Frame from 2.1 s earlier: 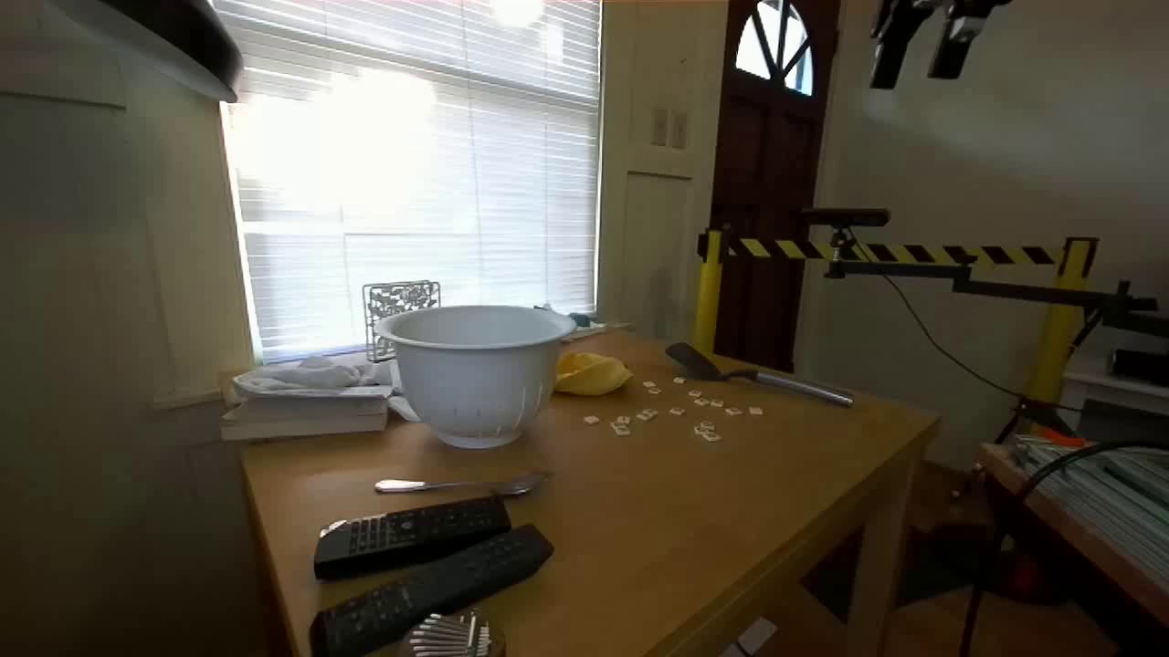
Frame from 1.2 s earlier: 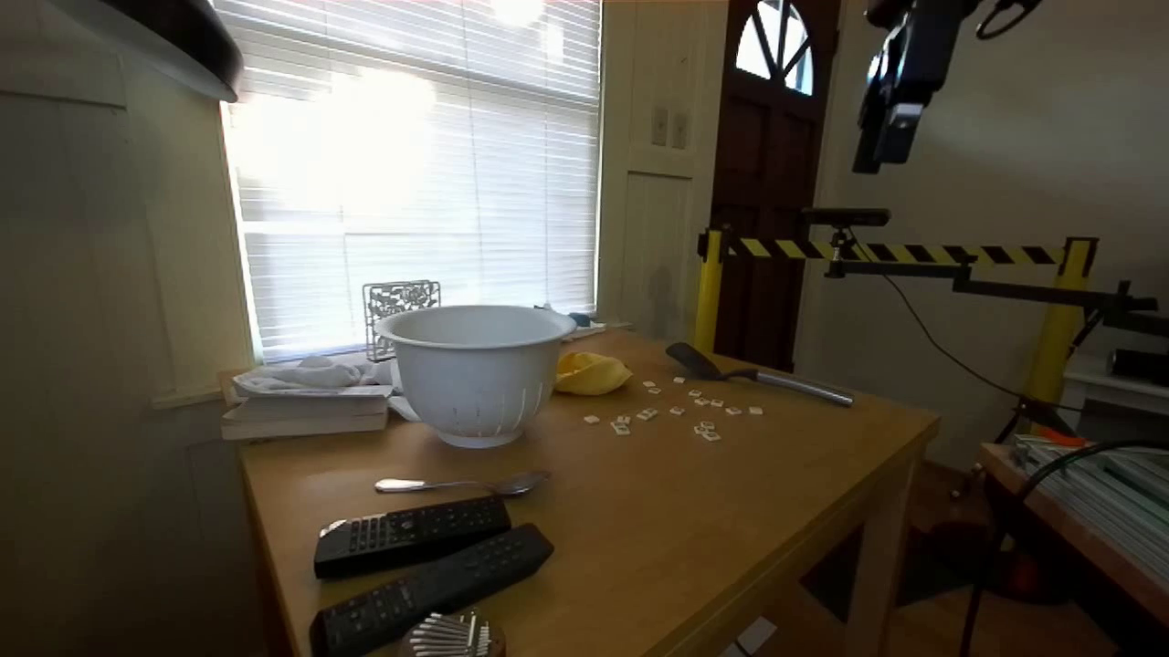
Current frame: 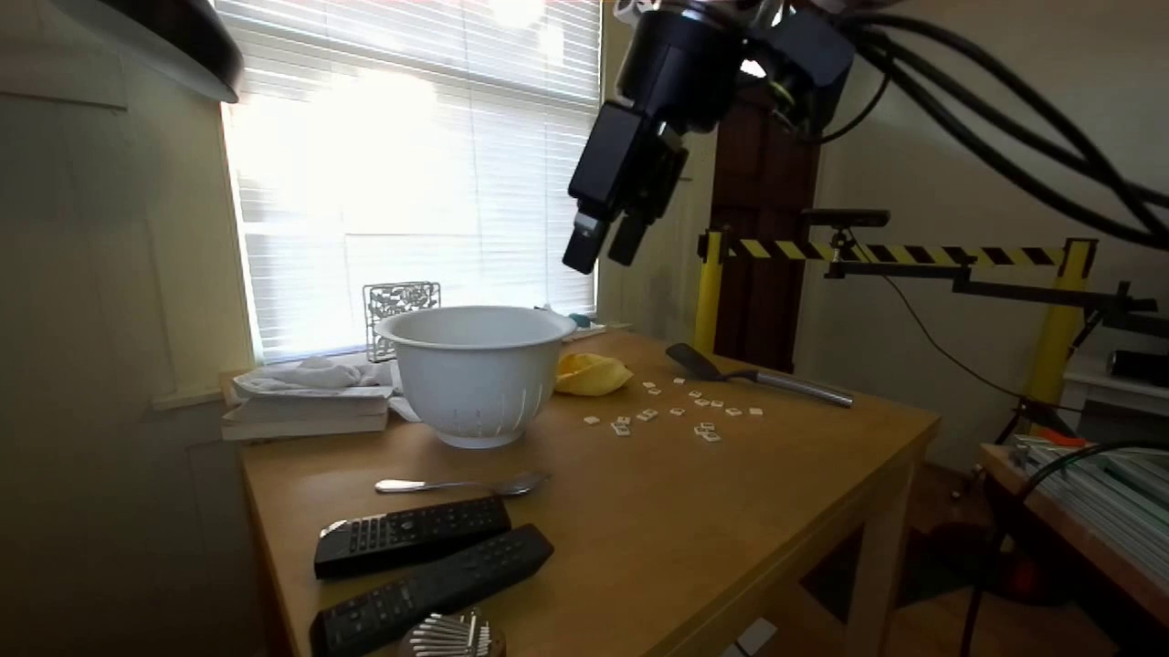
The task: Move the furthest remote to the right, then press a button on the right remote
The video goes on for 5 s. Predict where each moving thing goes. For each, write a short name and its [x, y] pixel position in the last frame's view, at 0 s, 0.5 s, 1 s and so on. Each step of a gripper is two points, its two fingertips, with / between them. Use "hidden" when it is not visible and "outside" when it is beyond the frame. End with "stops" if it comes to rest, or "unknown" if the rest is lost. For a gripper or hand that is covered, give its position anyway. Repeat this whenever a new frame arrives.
short black remote: [413, 537] [413, 537] [413, 537] [413, 537] [413, 537] [413, 537] [413, 537] [414, 532] [418, 524] [421, 508] [427, 458]
gripper: [619, 260]/[579, 265] [571, 275]/[531, 292] [517, 297]/[479, 328] [458, 380]/[411, 432] [439, 432]/[394, 494] [445, 467]/[407, 536] [448, 476]/[415, 543] [449, 482]/[418, 545] [446, 491]/[415, 552] [438, 502]/[417, 543] [434, 446]/[408, 484]

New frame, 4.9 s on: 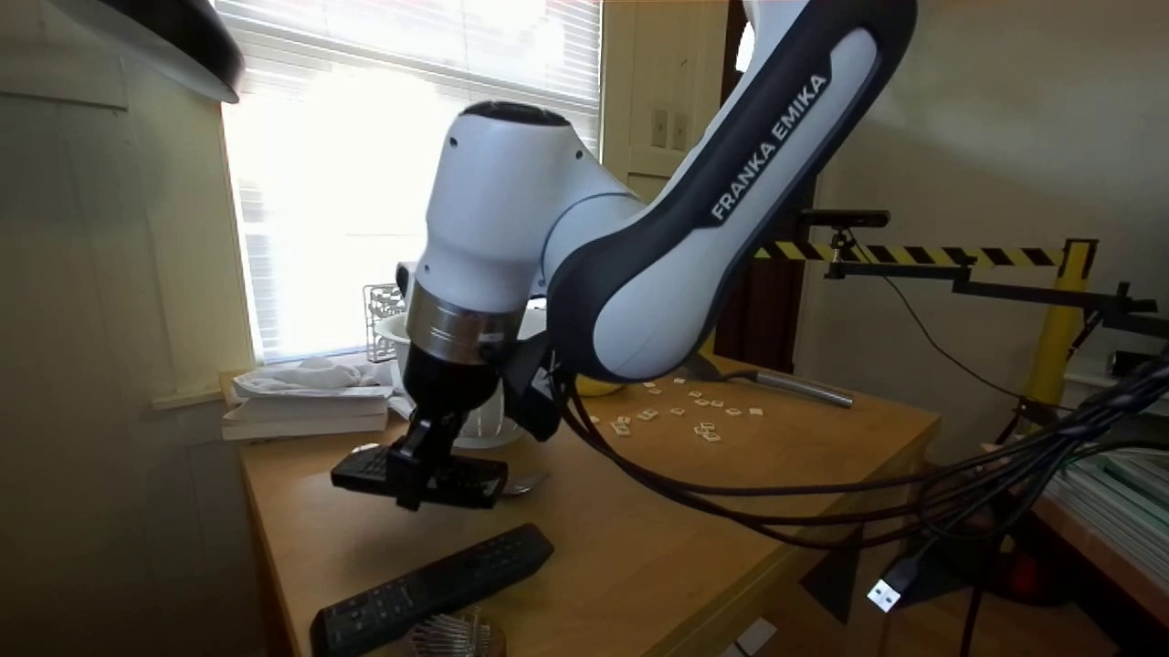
short black remote: [418, 476] [449, 408] [501, 403] [555, 402] [599, 405] [620, 416] [626, 420] [628, 428] [630, 435] stops
gripper: [434, 463]/[408, 502] [458, 401]/[442, 432] [548, 396]/[561, 419] [592, 393]/[613, 414] [587, 397]/[611, 419] [610, 410]/[633, 429] [618, 412]/[633, 435] [625, 432]/[640, 457] [621, 419]/[646, 456] [638, 371]/[662, 400] [701, 358]/[714, 368]

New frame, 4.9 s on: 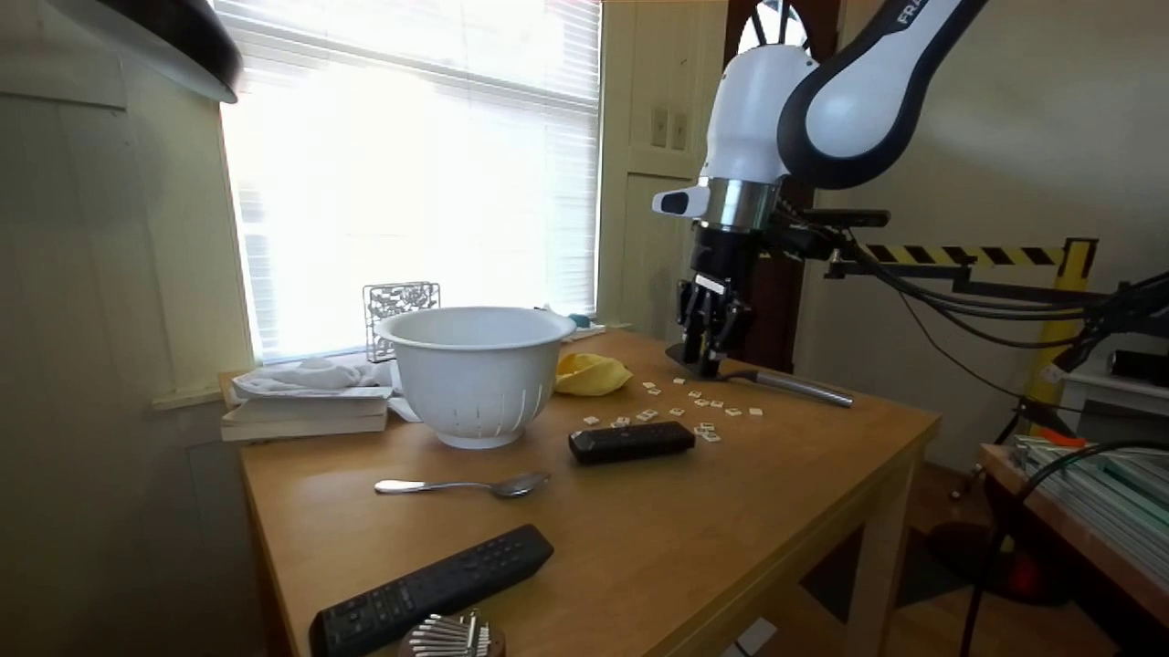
gripper: [688, 362]/[706, 376] [721, 374]/[722, 374] [711, 391]/[712, 391] [710, 396]/[711, 396] [706, 409]/[707, 409] [698, 417]/[699, 417] [695, 428]/[695, 429] stops

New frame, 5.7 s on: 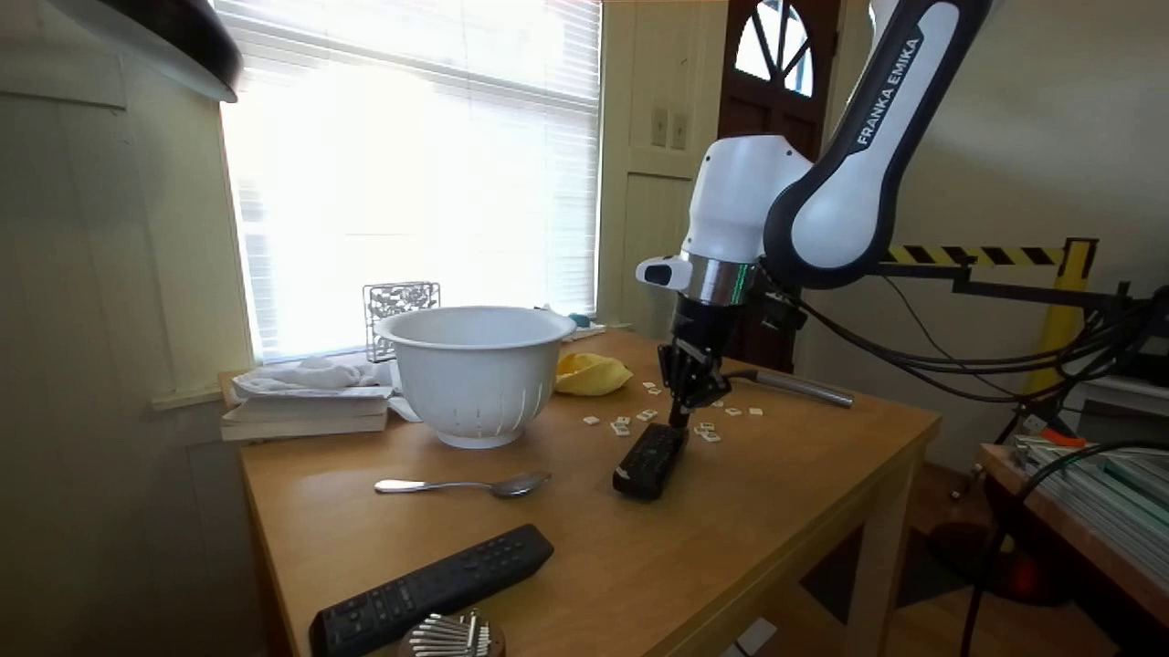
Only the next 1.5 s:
gripper: [677, 425]/[677, 426] [673, 406]/[674, 406] [693, 368]/[718, 380] [712, 312]/[774, 326]

